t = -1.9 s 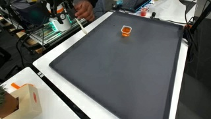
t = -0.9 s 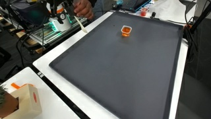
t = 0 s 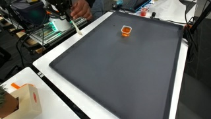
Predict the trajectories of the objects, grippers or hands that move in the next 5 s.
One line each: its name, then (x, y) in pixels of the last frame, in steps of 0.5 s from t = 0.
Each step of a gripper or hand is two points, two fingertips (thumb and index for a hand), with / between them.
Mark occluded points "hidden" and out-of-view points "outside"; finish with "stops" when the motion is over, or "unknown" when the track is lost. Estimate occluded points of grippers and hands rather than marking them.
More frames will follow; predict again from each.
white plastic spoon: (75, 26) (75, 27) (75, 27) (75, 27) (75, 27) (75, 27) (90, 23) (106, 19) (112, 23) (117, 30) (118, 31)
human hand: (72, 10)/(72, 15) (81, 7)/(84, 12) outside outside outside outside outside outside outside outside outside
gripper: (70, 22)/(72, 19) (71, 22)/(73, 21) (71, 22)/(73, 21) (71, 22)/(73, 21) (71, 22)/(73, 21) (71, 22)/(73, 21) (85, 16)/(86, 15) (102, 13)/(102, 11) (112, 21)/(112, 19) (116, 28)/(116, 26) (115, 31)/(116, 29)

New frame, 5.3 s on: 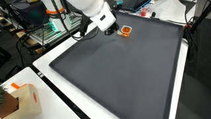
white plastic spoon: (118, 31) (120, 28) (122, 25) (128, 17) (129, 17) (129, 17) (129, 16) (129, 15) (128, 12) (129, 12) (129, 17)
gripper: (115, 30)/(116, 28) (116, 28)/(116, 26) (119, 24)/(120, 22) (126, 15)/(127, 13) (129, 11)/(130, 9) (129, 10)/(129, 9) (129, 10)/(130, 9) (130, 8)/(131, 7) (130, 3)/(131, 3) (132, 2)/(132, 2) (133, 9)/(133, 9)

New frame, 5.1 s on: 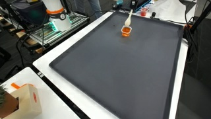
white plastic spoon: (129, 18) (127, 19) (127, 20) (128, 21) (129, 21) (132, 19) (135, 14) (137, 11) (135, 9) (132, 7) (130, 6)
gripper: (133, 9)/(133, 10) (131, 11)/(132, 12) (131, 13)/(131, 14) (132, 14)/(132, 15) (133, 14)/(133, 15) (137, 11)/(137, 12) (139, 4)/(139, 5) (141, 1)/(141, 1) outside outside outside

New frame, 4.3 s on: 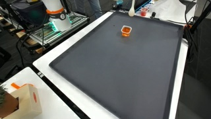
white plastic spoon: (133, 7) (131, 7) (130, 6) (129, 5) (130, 6) (129, 9) (126, 17) (125, 22) (127, 26) stops
gripper: outside outside outside outside outside (129, 4)/(129, 3) (124, 14)/(124, 12) (124, 20)/(125, 18) (126, 23)/(126, 21) (126, 25)/(126, 23) (126, 25)/(127, 23)

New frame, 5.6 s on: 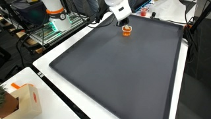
white plastic spoon: (126, 26) (125, 27) (125, 27) (125, 27) (126, 26) (126, 23) (128, 20) (130, 15) (132, 11) (129, 18) (125, 26)
dollop of orange jelly: (127, 29) (128, 29) (128, 28) (128, 27) (128, 26) (129, 23) (130, 20) (133, 15) (135, 10) (133, 19) (128, 28)
gripper: (125, 24)/(126, 23) (123, 25)/(124, 24) (124, 27)/(125, 25) (124, 26)/(125, 24) (122, 27)/(123, 25) (123, 25)/(124, 23) (124, 23)/(124, 21) (125, 15)/(125, 13) (124, 11)/(125, 9) (122, 18)/(123, 15) (119, 24)/(120, 21)

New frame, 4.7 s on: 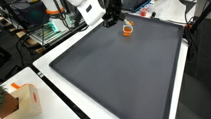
white plastic spoon: (127, 22) (123, 29) (118, 35) (117, 36) (121, 28) (125, 20) (129, 12) (129, 12) (129, 13) (128, 15) (126, 18)
dollop of orange jelly: (131, 23) (126, 32) (123, 43) stops
gripper: (121, 20)/(122, 18) (118, 26)/(119, 24) (115, 32)/(116, 30) (115, 33)/(116, 31) (122, 24)/(123, 22) (129, 10)/(130, 9) (131, 4)/(131, 3) (131, 4)/(131, 3) (131, 5)/(131, 4) (131, 5)/(131, 5) (129, 7)/(130, 8)

